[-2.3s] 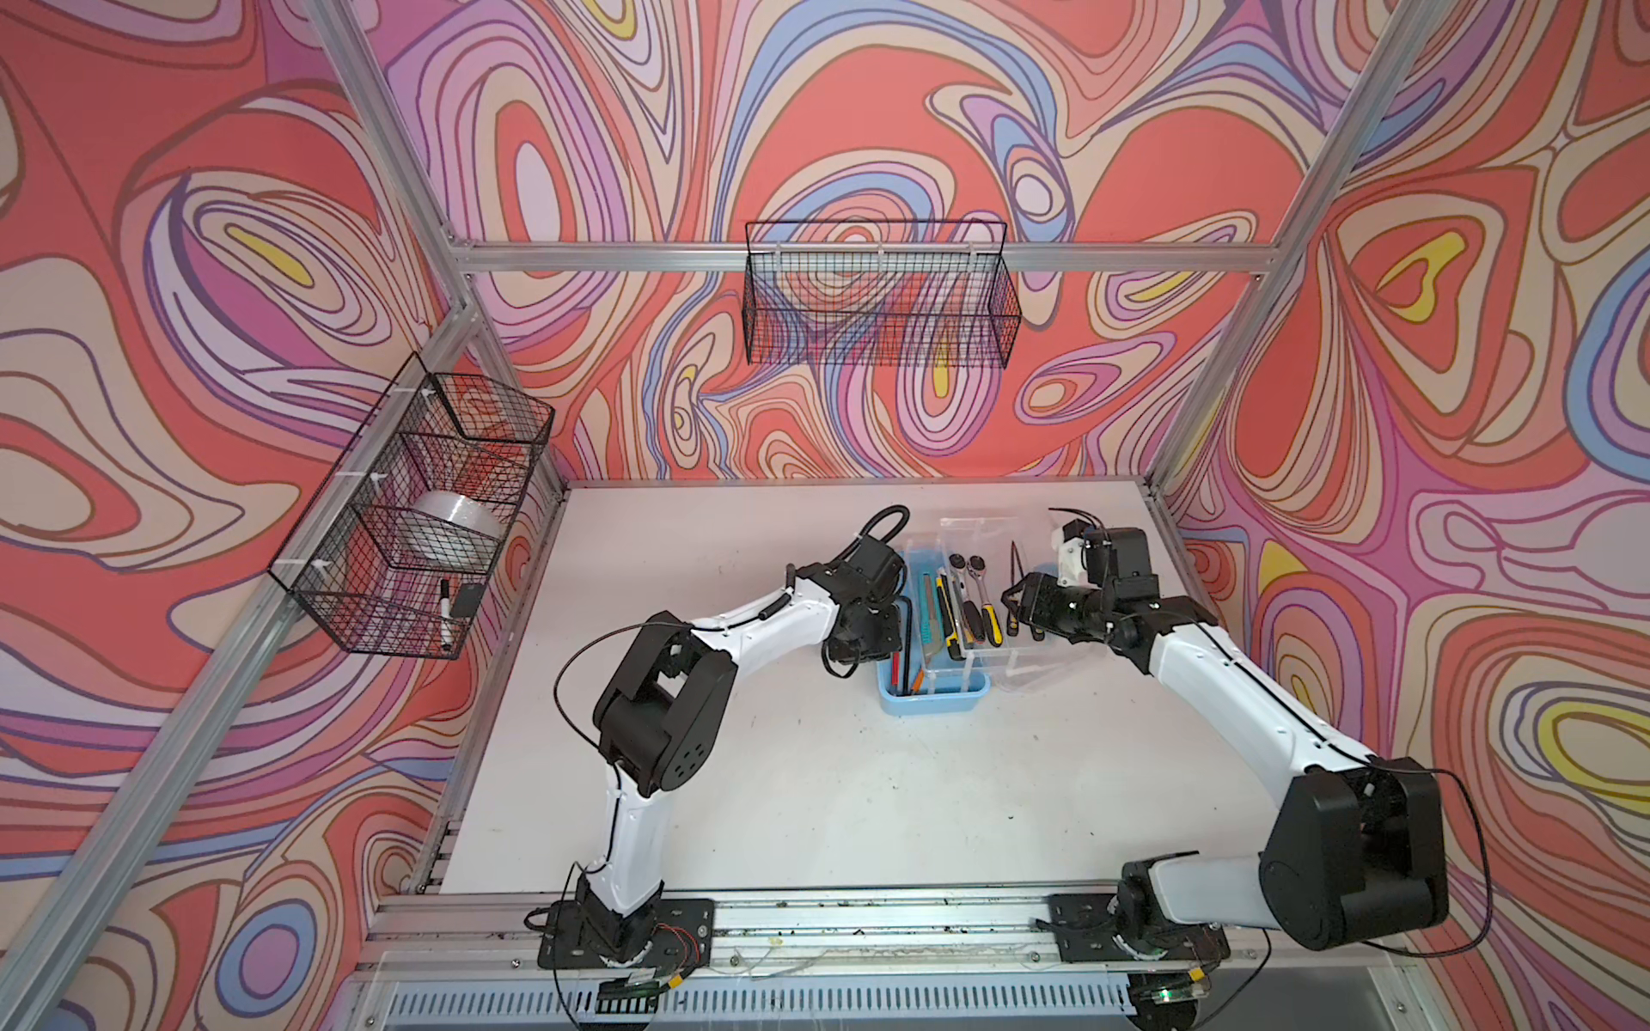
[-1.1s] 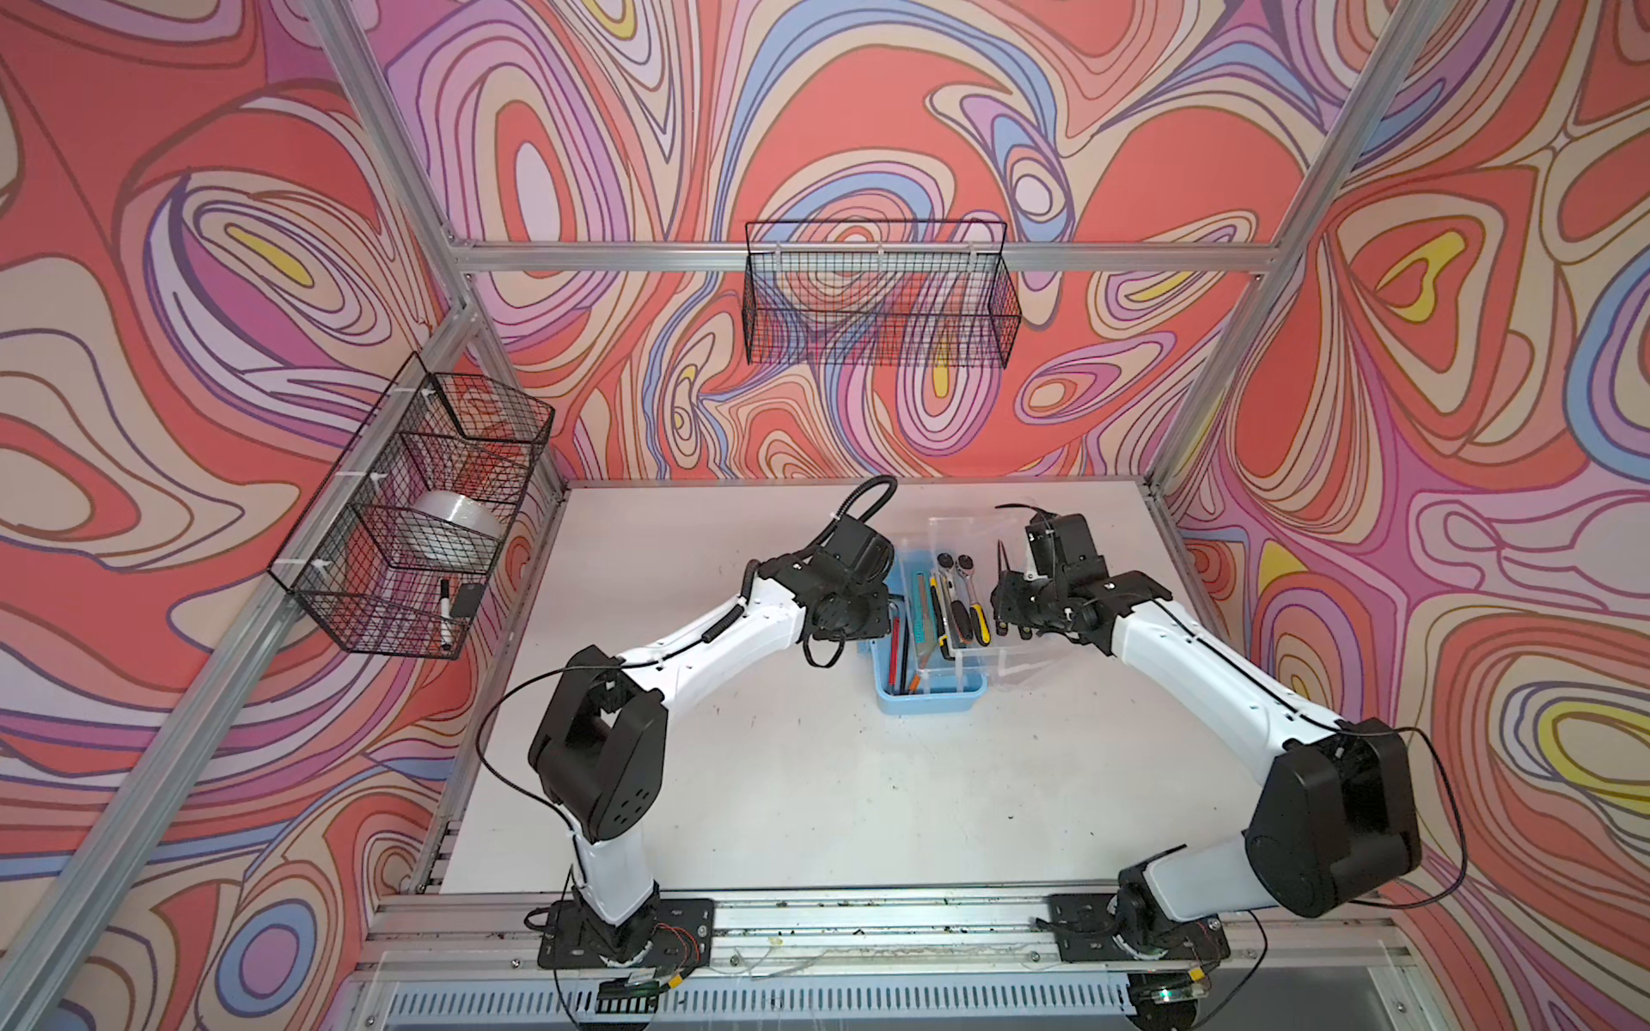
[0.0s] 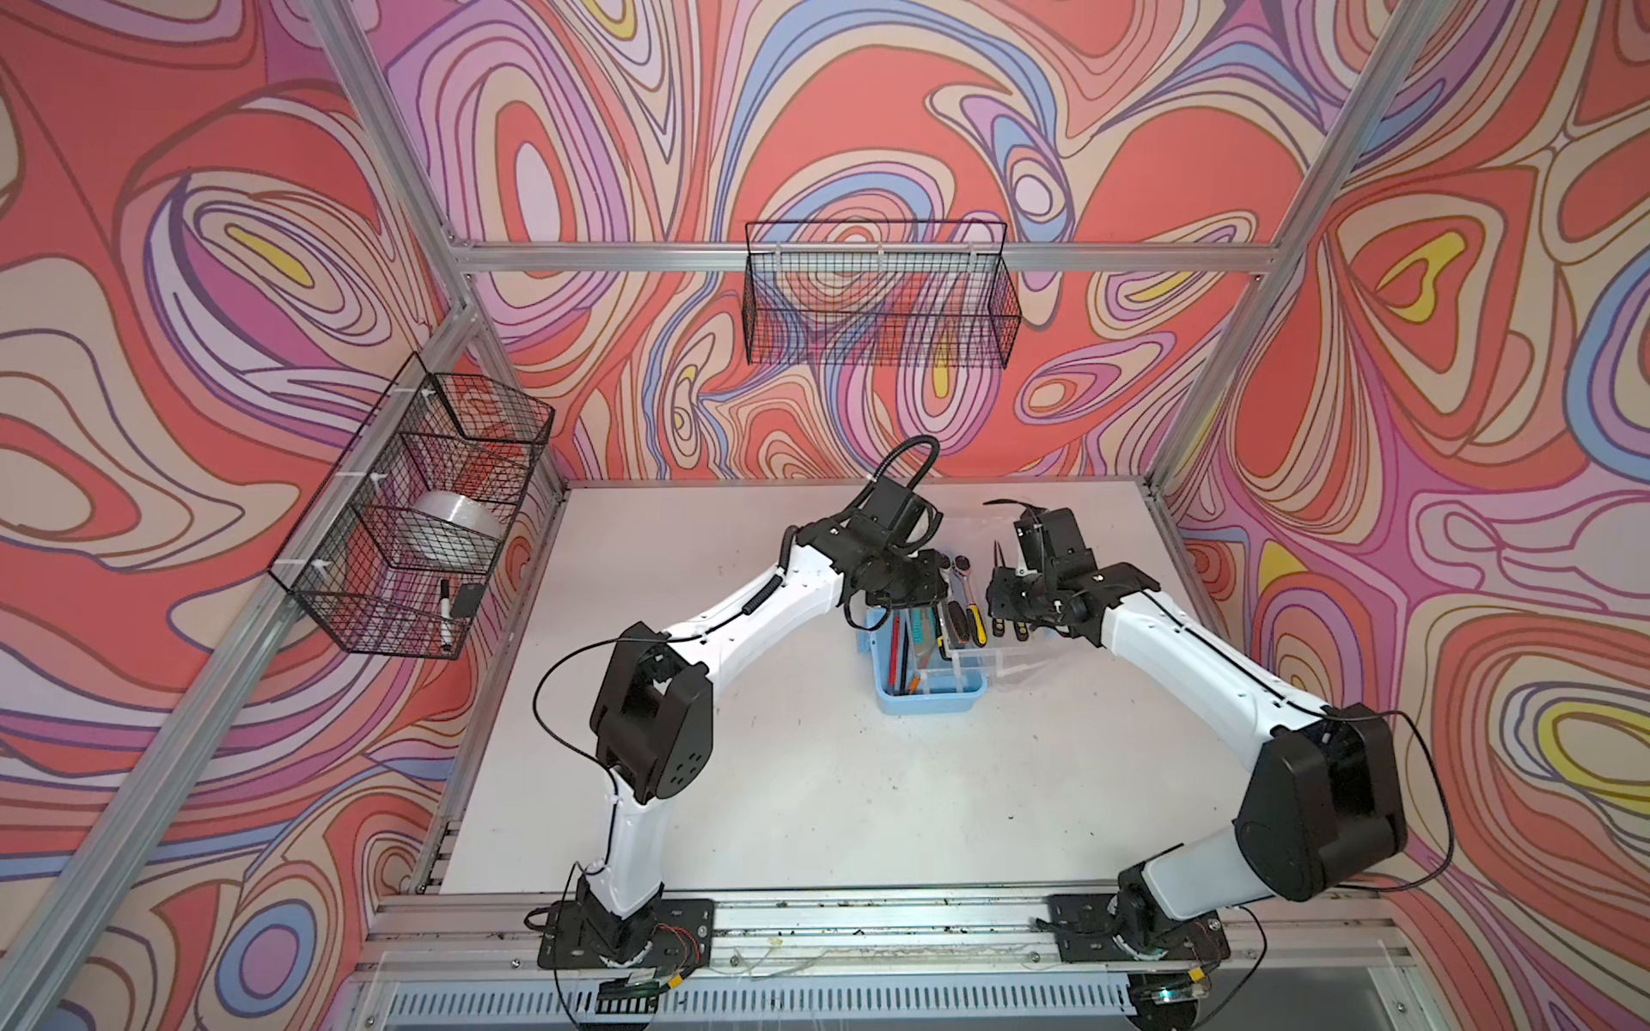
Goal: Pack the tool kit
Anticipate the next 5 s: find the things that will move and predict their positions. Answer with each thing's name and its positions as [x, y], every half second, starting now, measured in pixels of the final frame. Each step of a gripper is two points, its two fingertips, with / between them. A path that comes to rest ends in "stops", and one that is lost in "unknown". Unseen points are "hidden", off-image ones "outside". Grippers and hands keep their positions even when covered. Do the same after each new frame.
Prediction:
robot's left gripper: [929, 594]/[946, 593] [935, 598]/[946, 597] [936, 597]/[941, 597] [934, 598]/[939, 597] [935, 597]/[940, 596] [934, 597]/[939, 597] [931, 597]/[936, 596] [927, 599]/[932, 598] [888, 614]/[912, 611] [840, 627]/[874, 624] [843, 639]/[870, 637]
robot's right gripper: [987, 593]/[1015, 597] [985, 593]/[1013, 596] [982, 586]/[1014, 590] [973, 569]/[1011, 574] [976, 534]/[1023, 541] [1023, 535]/[1079, 548] [1041, 562]/[1097, 582] [1020, 563]/[1060, 582] [974, 566]/[1009, 581] [971, 564]/[1009, 580] [966, 580]/[1006, 596]

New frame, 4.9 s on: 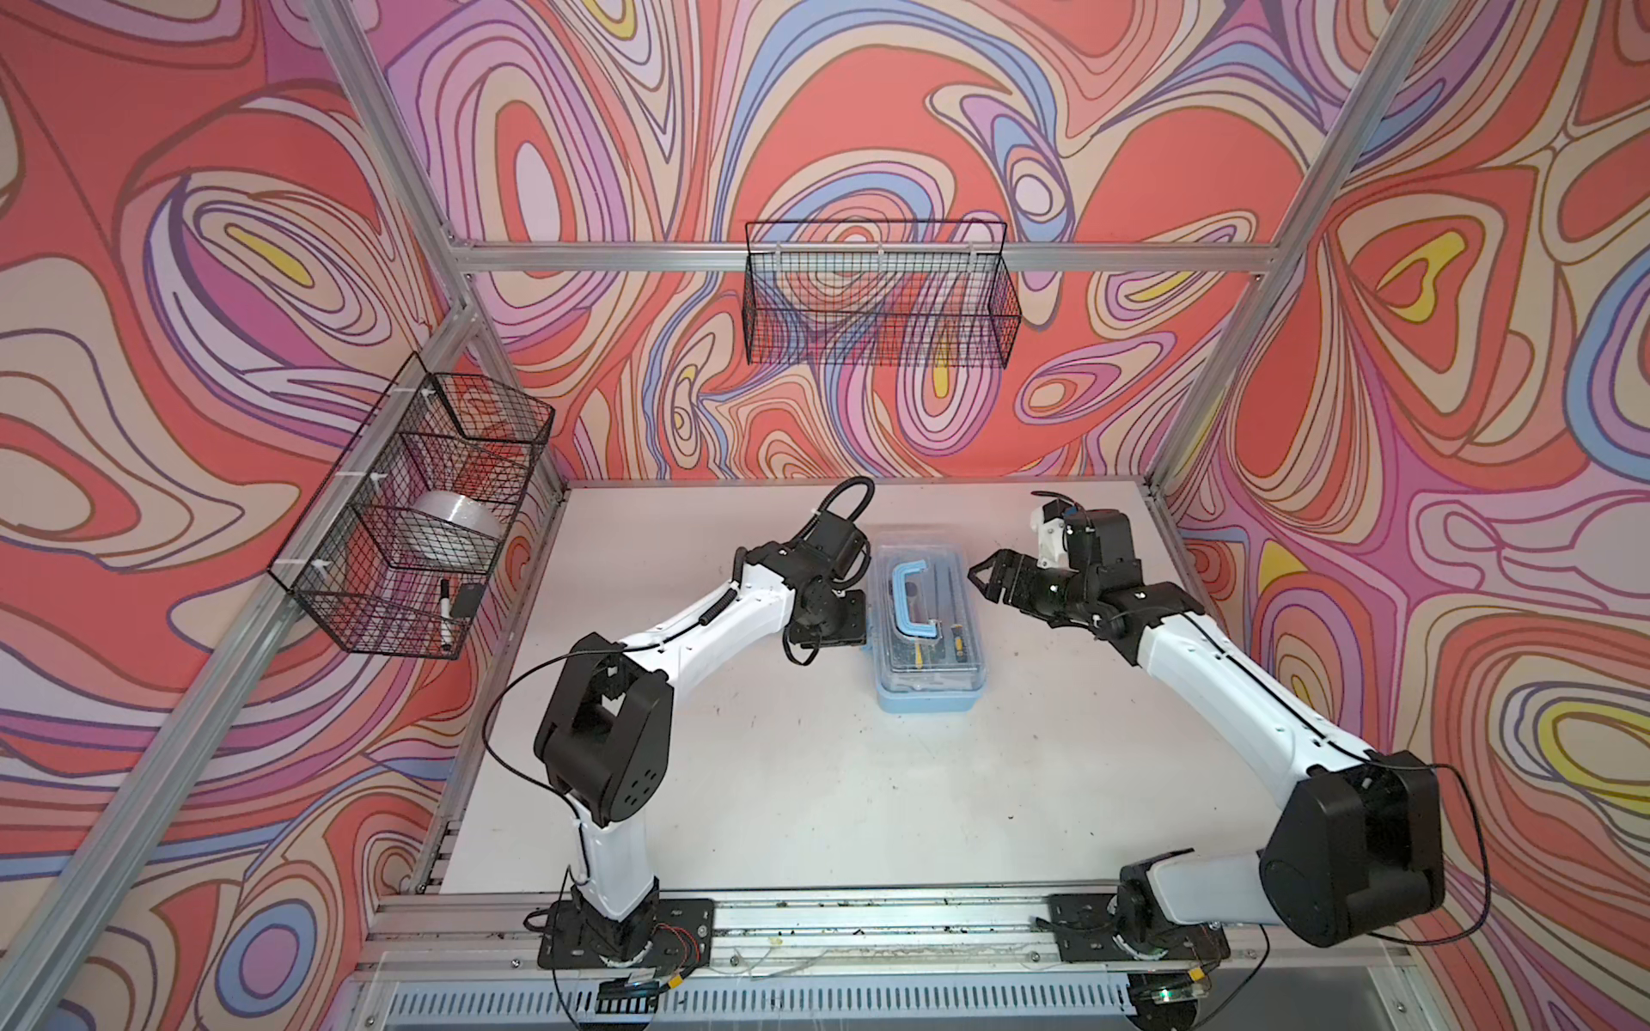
blue toolbox with clear lid: [925, 629] [928, 629] [959, 631] [959, 634] [958, 635] [952, 639] stops
robot's left gripper: [834, 638]/[863, 636] [854, 646]/[879, 645] [898, 660]/[923, 662] [859, 659]/[891, 664] [845, 663]/[888, 679] [851, 667]/[895, 689] [851, 675]/[898, 699] [852, 669]/[907, 692] [845, 660]/[902, 679] [842, 648]/[901, 665] [841, 644]/[899, 665]
robot's right gripper: [970, 573]/[1010, 589] [956, 589]/[995, 605] [959, 596]/[1003, 603] [952, 597]/[1000, 589] [949, 600]/[991, 585] stops

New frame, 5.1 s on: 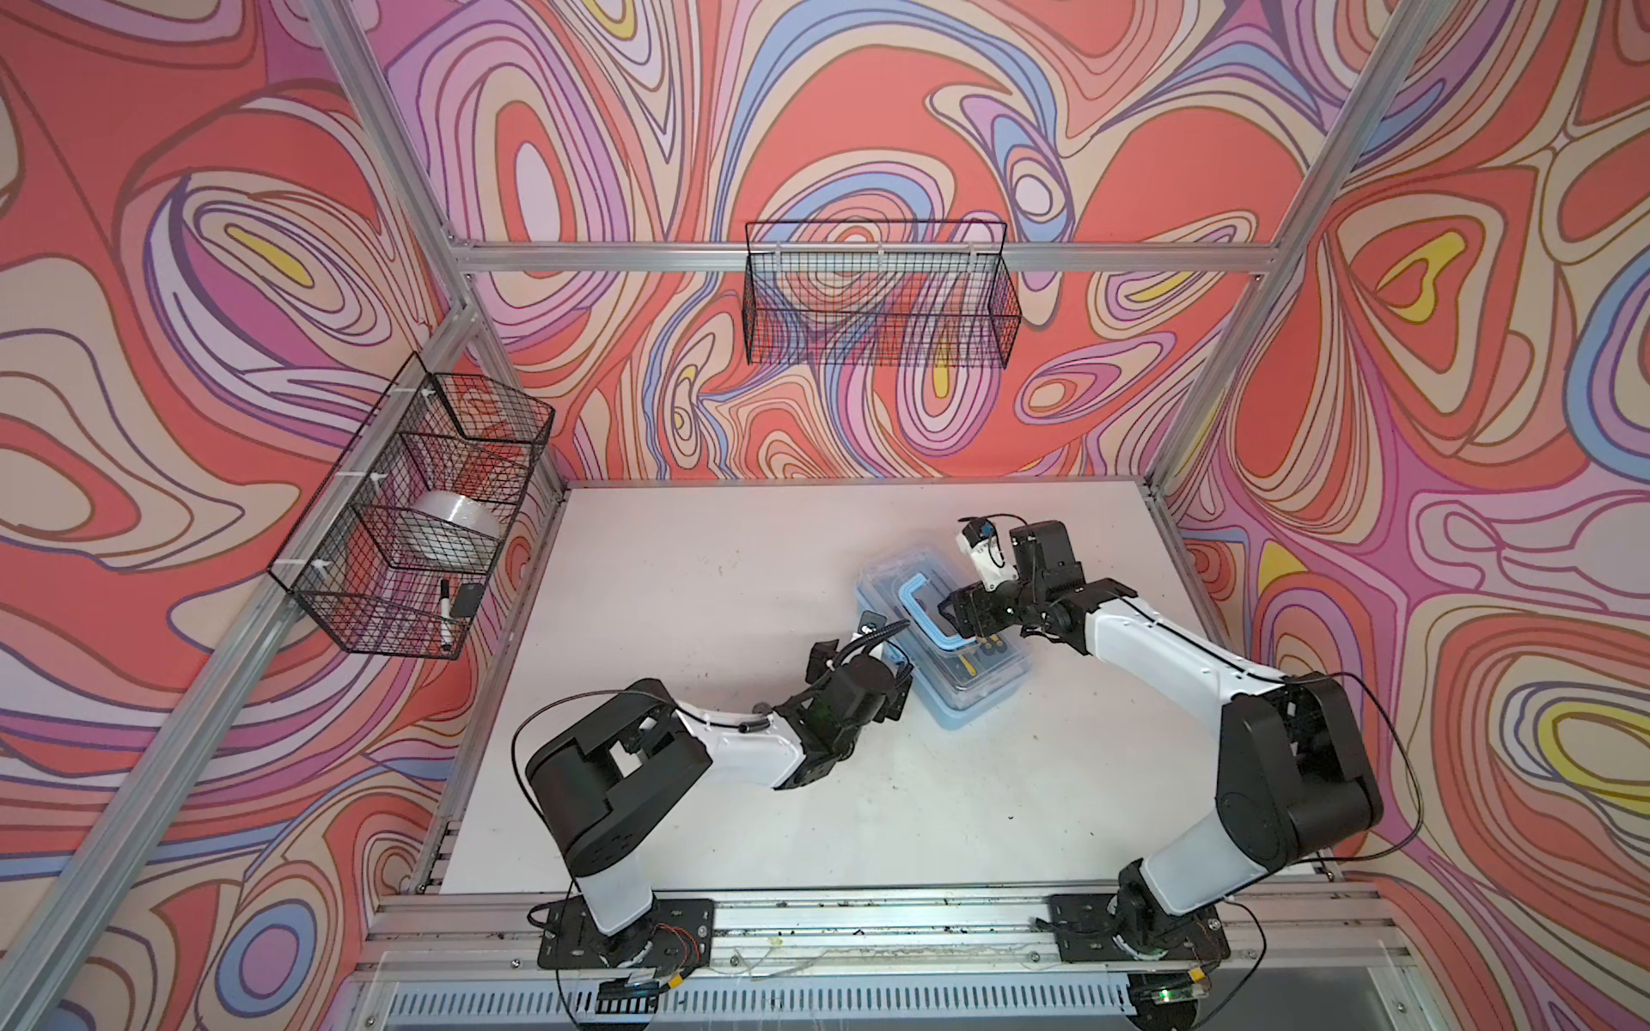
robot's left gripper: [840, 643]/[899, 664] [832, 633]/[891, 654] [849, 662]/[902, 688] [864, 669]/[918, 695] [856, 654]/[913, 673] [846, 644]/[902, 661] [840, 635]/[898, 653] [837, 635]/[894, 654] stops
robot's right gripper: [942, 610]/[982, 593] [954, 607]/[999, 594] [955, 608]/[999, 596] [955, 610]/[999, 598] [958, 609]/[1002, 597] [959, 609]/[1003, 597] [963, 610]/[1010, 599] [974, 581]/[1010, 574] [966, 591]/[983, 589] [936, 609]/[945, 608] [912, 625]/[920, 624]

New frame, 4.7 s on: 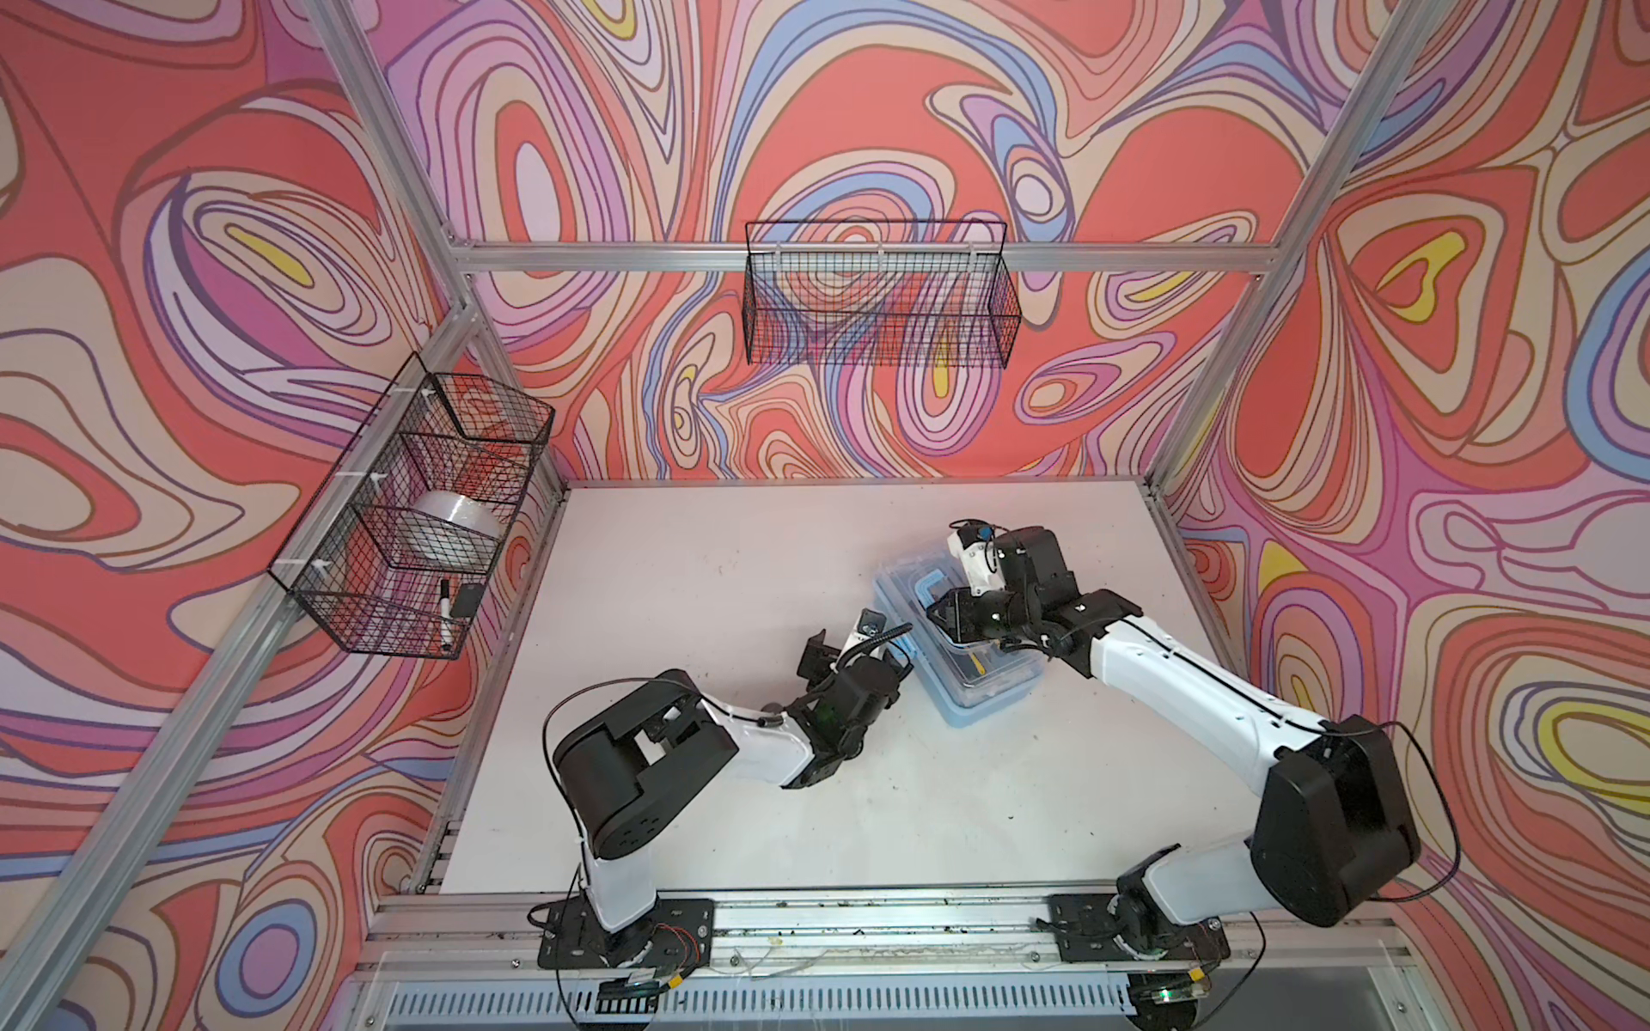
robot's right gripper: [927, 613]/[936, 612] [903, 632]/[911, 631] [911, 634]/[915, 634] [912, 633]/[916, 633] [914, 632]/[917, 631] [920, 623]/[924, 622] [916, 631]/[916, 631] stops

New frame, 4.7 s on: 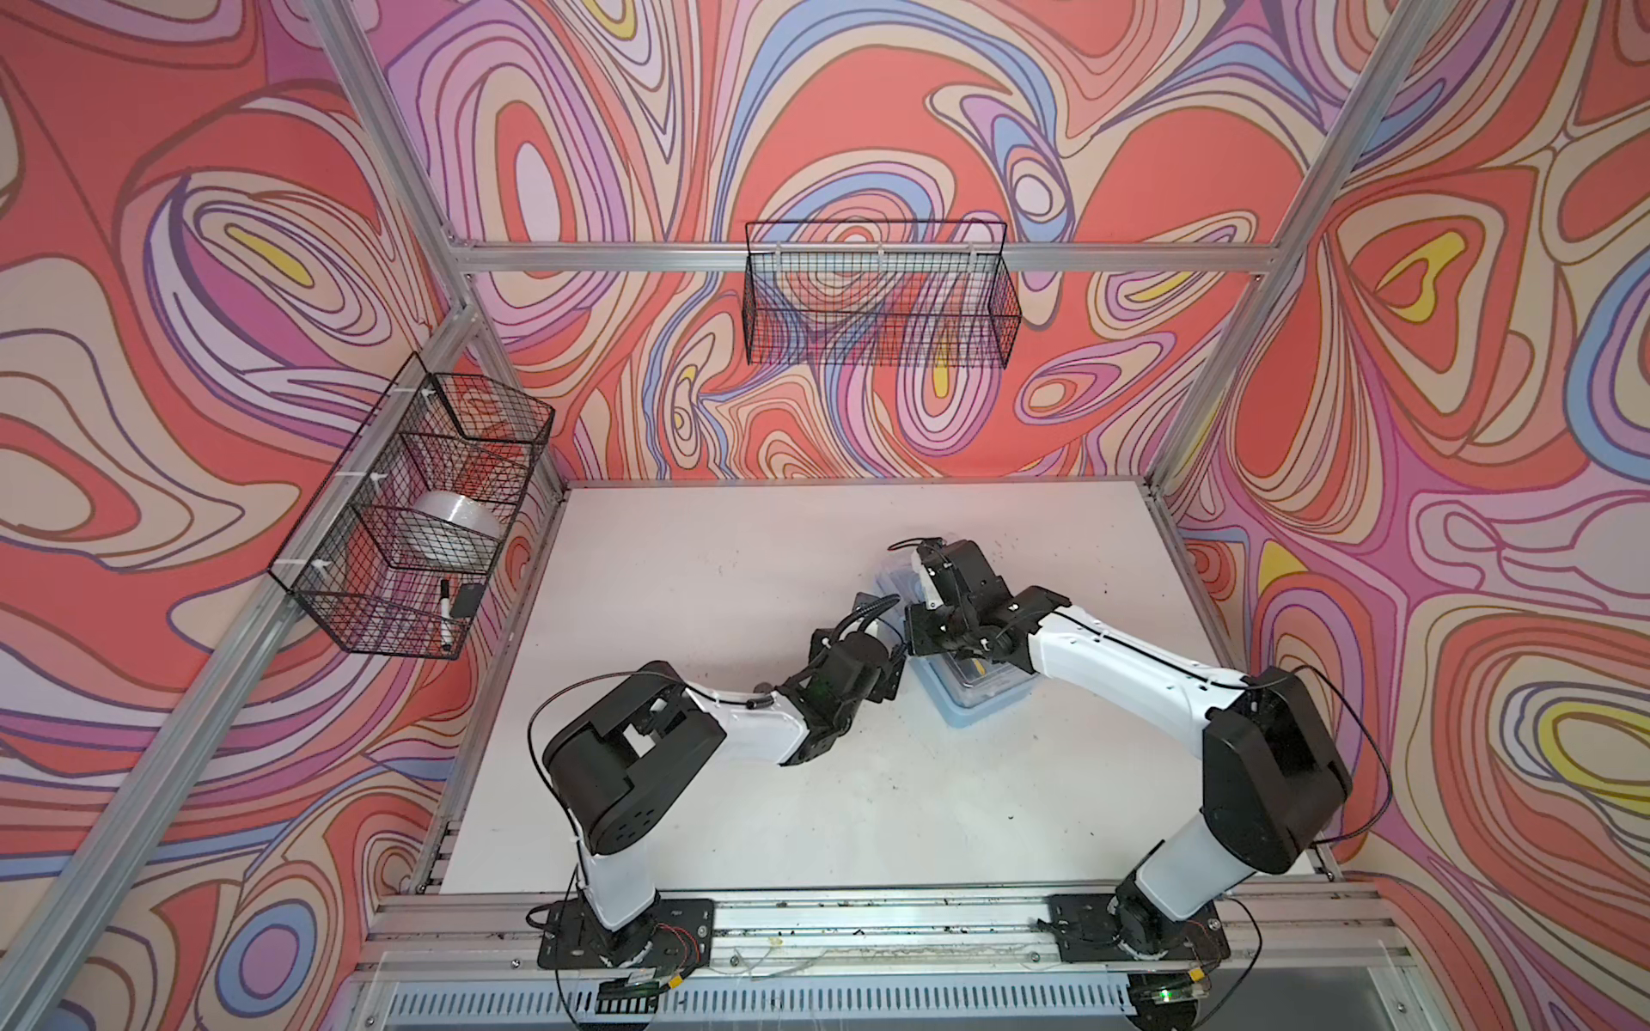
robot's left gripper: [844, 632]/[896, 649] [842, 632]/[895, 649] [845, 632]/[898, 648] [848, 629]/[900, 644] [848, 628]/[900, 644] [853, 630]/[905, 646] [876, 629]/[922, 649] [879, 644]/[915, 673] [888, 649]/[921, 681] [884, 655]/[916, 688] [862, 683]/[893, 714]
robot's right gripper: [910, 628]/[910, 628] [910, 638]/[910, 638] [910, 638]/[910, 638] [910, 640]/[910, 640] [918, 616]/[918, 616] [956, 622]/[956, 622] [954, 622]/[960, 622] [948, 615]/[985, 613] [975, 603]/[1024, 596] [964, 603]/[1005, 591] [946, 614]/[980, 594]

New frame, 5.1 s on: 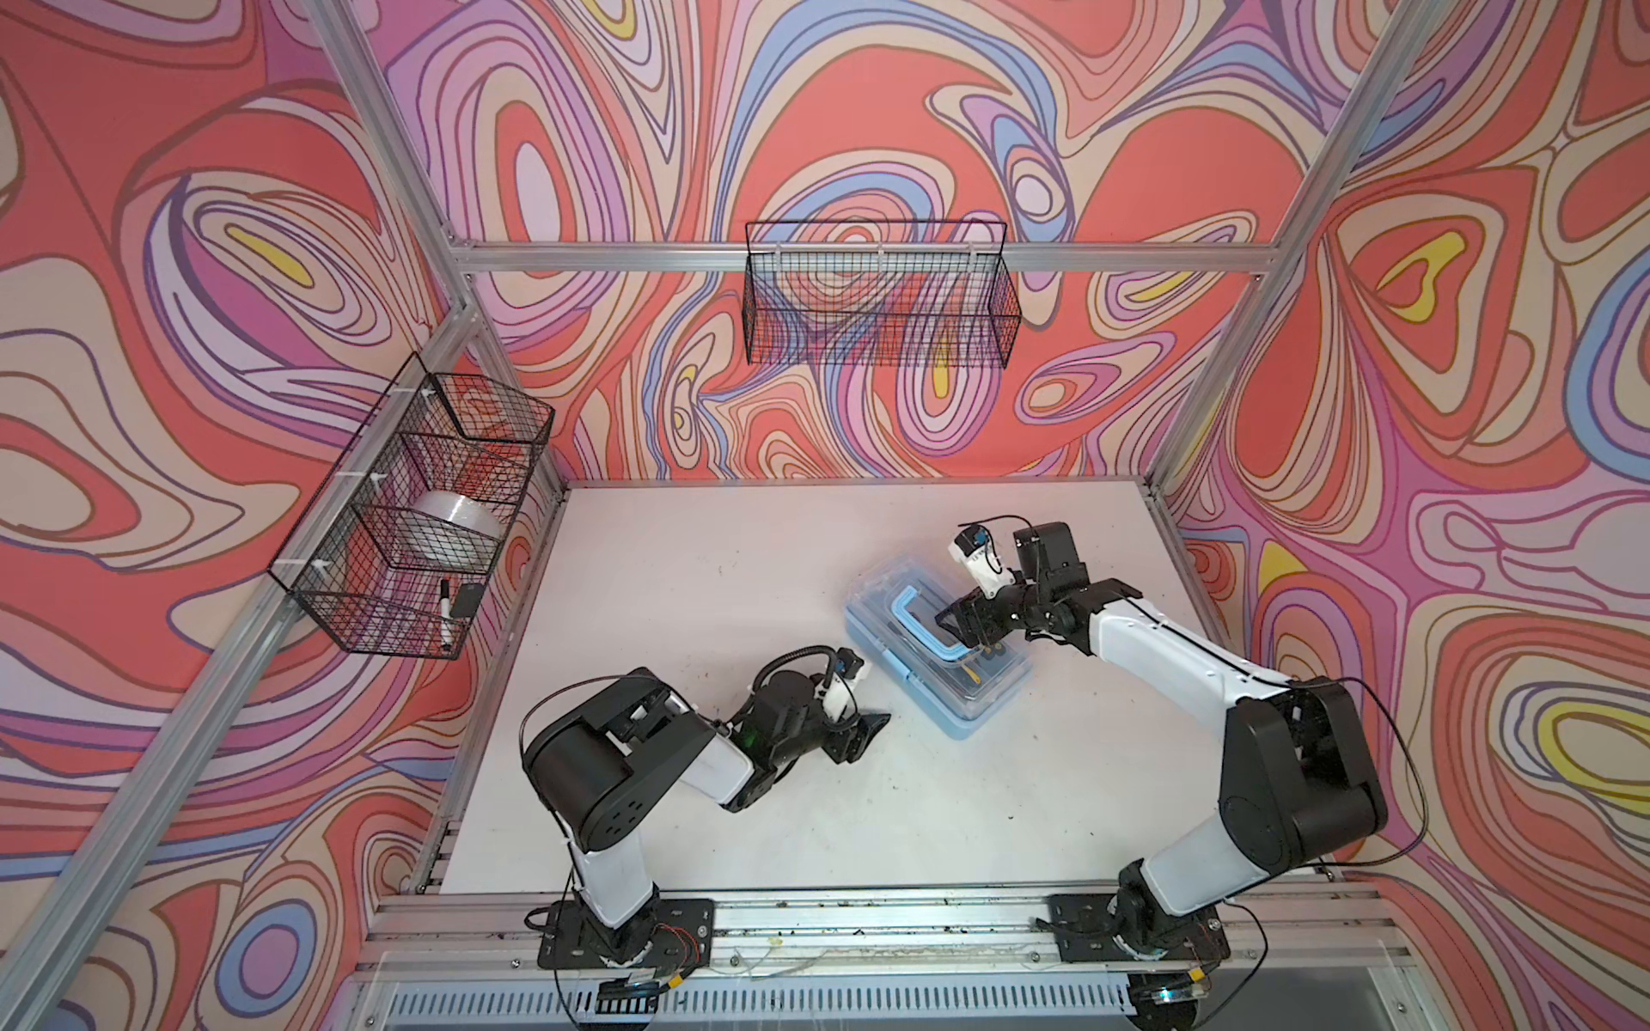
blue toolbox with clear lid: [938, 650] [910, 673] stops
robot's right gripper: [936, 622]/[969, 600] [912, 645]/[942, 621] [906, 648]/[937, 622] stops

